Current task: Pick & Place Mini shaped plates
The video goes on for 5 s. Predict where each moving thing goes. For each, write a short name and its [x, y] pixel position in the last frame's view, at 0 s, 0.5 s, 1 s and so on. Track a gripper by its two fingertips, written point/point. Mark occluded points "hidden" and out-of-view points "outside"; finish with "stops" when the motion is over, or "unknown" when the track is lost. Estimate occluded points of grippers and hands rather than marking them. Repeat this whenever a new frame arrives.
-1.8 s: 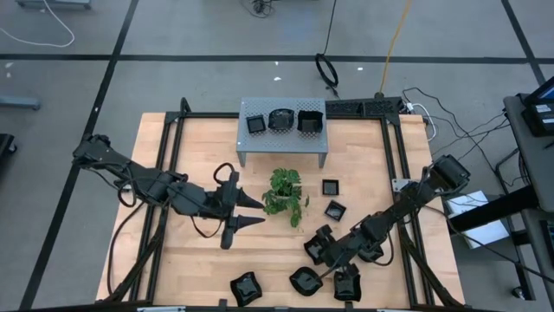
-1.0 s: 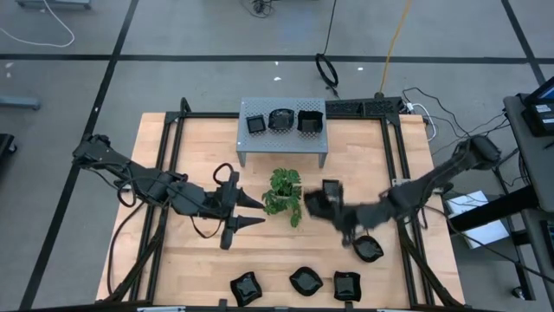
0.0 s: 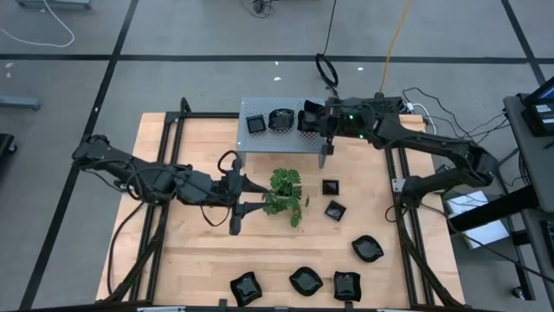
black wavy square plate: [347, 286] [347, 286] [347, 286] [347, 286] [347, 286] [347, 286] [347, 286] [347, 286] [341, 274] [312, 203] [317, 119]
robot's right gripper: [308, 123]/[308, 123] [306, 126]/[306, 124] [306, 130]/[307, 122] [319, 180]/[318, 174] [340, 244]/[338, 238] [343, 271]/[341, 262] [343, 280]/[340, 270] [346, 279]/[343, 273] [337, 271]/[337, 271] [313, 187]/[313, 187] [328, 112]/[328, 112]

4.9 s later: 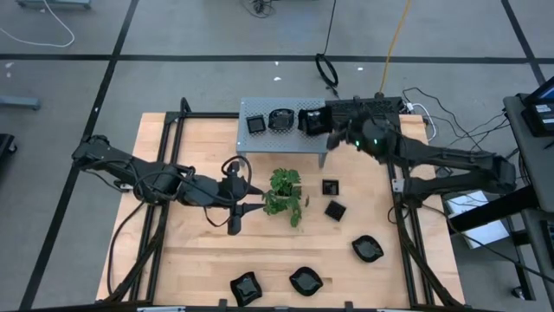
black leaf-shaped plate: [367, 249] [367, 249] [367, 249] [367, 249] [367, 249] [367, 248] [367, 248] [367, 247] [367, 248] [346, 244] [324, 240]
robot's right gripper: [329, 117]/[329, 117] [322, 111]/[322, 111] [321, 112]/[322, 112] [312, 117]/[316, 114] [324, 187]/[325, 181] [351, 222]/[352, 216] [361, 237]/[362, 230] [363, 239]/[363, 233] [364, 239]/[364, 238] [343, 235]/[343, 235] [321, 230]/[321, 230]

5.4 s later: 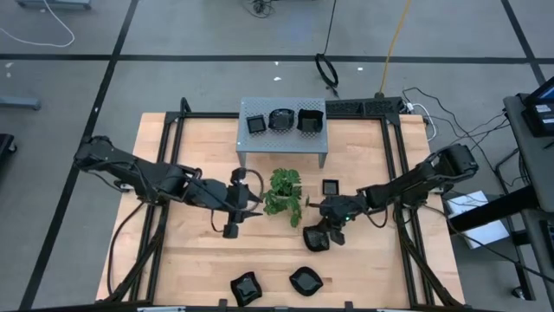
robot's left gripper: [265, 202]/[263, 213] [280, 213]/[277, 223] [295, 235]/[289, 241] [303, 243]/[297, 248] [307, 243]/[301, 246] [309, 241]/[304, 245] [305, 243]/[304, 244] [301, 237]/[300, 237] [297, 228]/[297, 228] [284, 218]/[285, 220] [258, 214]/[258, 214]
robot's right gripper: [316, 231]/[316, 228] [318, 230]/[317, 222] [322, 226]/[320, 218] [322, 225]/[320, 217] [322, 223]/[320, 216] [322, 223]/[320, 216] [322, 223]/[320, 216] [325, 223]/[324, 216] [330, 232]/[332, 225] [326, 241]/[329, 234] [323, 240]/[324, 237]

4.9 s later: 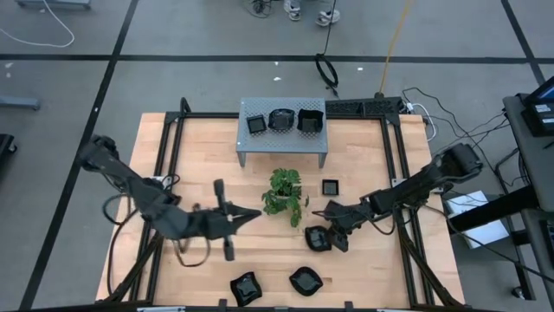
black leaf-shaped plate: [318, 238] [306, 239] [293, 239] [281, 240] [280, 244] [280, 246] [280, 246] [282, 245] [287, 242] [288, 240] [290, 236]
robot's left gripper: [263, 213]/[263, 213] [251, 213]/[251, 217] [252, 214]/[252, 218] [251, 217]/[251, 221] [260, 240]/[259, 243] [272, 252]/[269, 260] [276, 255]/[271, 263] [276, 249]/[271, 257] [276, 242]/[272, 251] [279, 242]/[275, 247] [277, 244]/[277, 244]
robot's right gripper: [324, 241]/[325, 236] [318, 238]/[318, 238] [293, 230]/[293, 230] [283, 230]/[283, 227] [289, 231]/[288, 224] [306, 224]/[305, 216] [310, 216]/[309, 207] [311, 216]/[310, 207] [312, 216]/[311, 207] [312, 216]/[311, 207] [321, 213]/[320, 204]

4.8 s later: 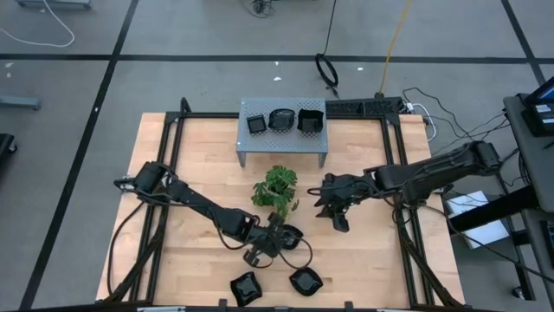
black leaf-shaped plate: [288, 237] [292, 235] [291, 188] [281, 127] [282, 114] stops
robot's left gripper: [277, 244]/[277, 244] [280, 242]/[279, 242] [283, 200]/[282, 201] [278, 139]/[278, 139] [277, 126]/[277, 126] [277, 124]/[277, 128] [279, 132]/[281, 141] [283, 185]/[283, 195] [281, 203]/[280, 214] stops
robot's right gripper: [315, 215]/[314, 206] [330, 211]/[328, 201] [335, 211]/[334, 202] [337, 211]/[335, 202] [337, 210]/[335, 201] [337, 210]/[335, 201] [340, 206]/[338, 196] [331, 205]/[331, 196] [331, 223]/[330, 214] [328, 219]/[327, 211] [327, 217]/[327, 216]

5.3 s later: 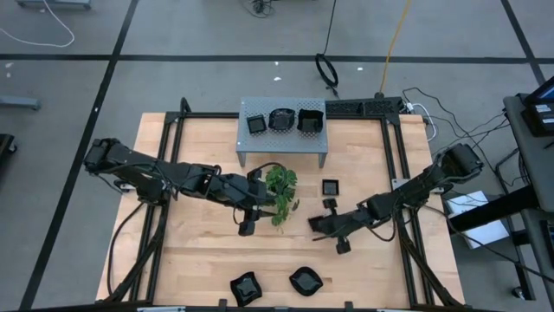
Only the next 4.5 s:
small black square dish: [318, 224] [295, 227] [273, 231] [264, 233] [264, 234] [264, 234] [264, 234] [264, 235] [273, 221] [274, 188]
robot's left gripper: [277, 204]/[276, 214] [275, 212]/[274, 222] [265, 229]/[264, 238] [252, 233]/[250, 243] [255, 232]/[251, 241] [259, 234]/[255, 242] [263, 233]/[257, 240] [259, 241]/[259, 241] [269, 254]/[269, 255] [275, 199]/[275, 199]
robot's right gripper: [317, 231]/[317, 230] [278, 237]/[278, 237] [263, 237]/[263, 236] [269, 242]/[266, 234] [291, 233]/[288, 224] [316, 219]/[314, 208] [322, 218]/[321, 207] stops

